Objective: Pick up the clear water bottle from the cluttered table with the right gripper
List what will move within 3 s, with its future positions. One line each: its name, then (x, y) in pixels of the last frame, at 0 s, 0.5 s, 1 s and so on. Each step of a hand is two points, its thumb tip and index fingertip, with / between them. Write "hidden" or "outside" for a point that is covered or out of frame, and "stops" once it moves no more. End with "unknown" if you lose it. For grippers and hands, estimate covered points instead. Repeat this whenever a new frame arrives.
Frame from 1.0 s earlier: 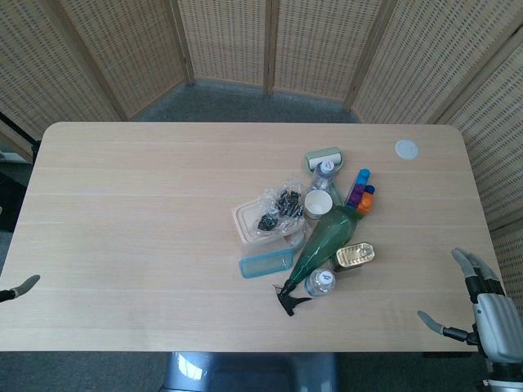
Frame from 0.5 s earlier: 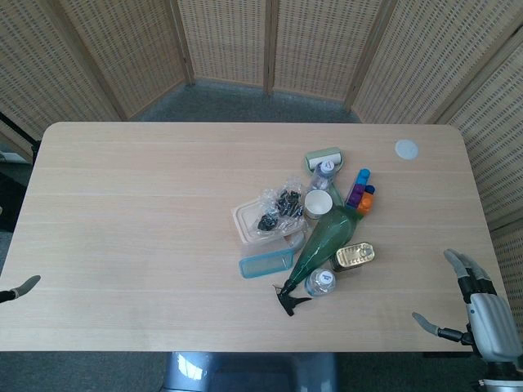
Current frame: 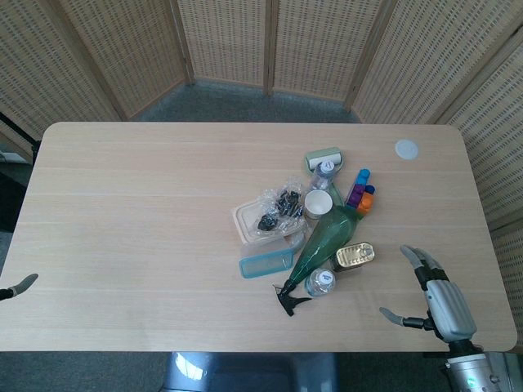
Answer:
clear water bottle: (320, 283) (320, 283) (320, 283) (320, 283) (325, 279) (327, 279) (328, 273)
gold-topped rectangular tin can: (352, 256) (352, 256) (352, 256) (352, 256) (351, 258) (344, 263) (342, 265)
right robot hand: (380, 309)/(401, 247) (337, 313)/(351, 251) (311, 298)/(321, 240) (307, 289)/(317, 235) (312, 285)/(318, 249) (313, 285)/(321, 265) (315, 279)/(323, 258)

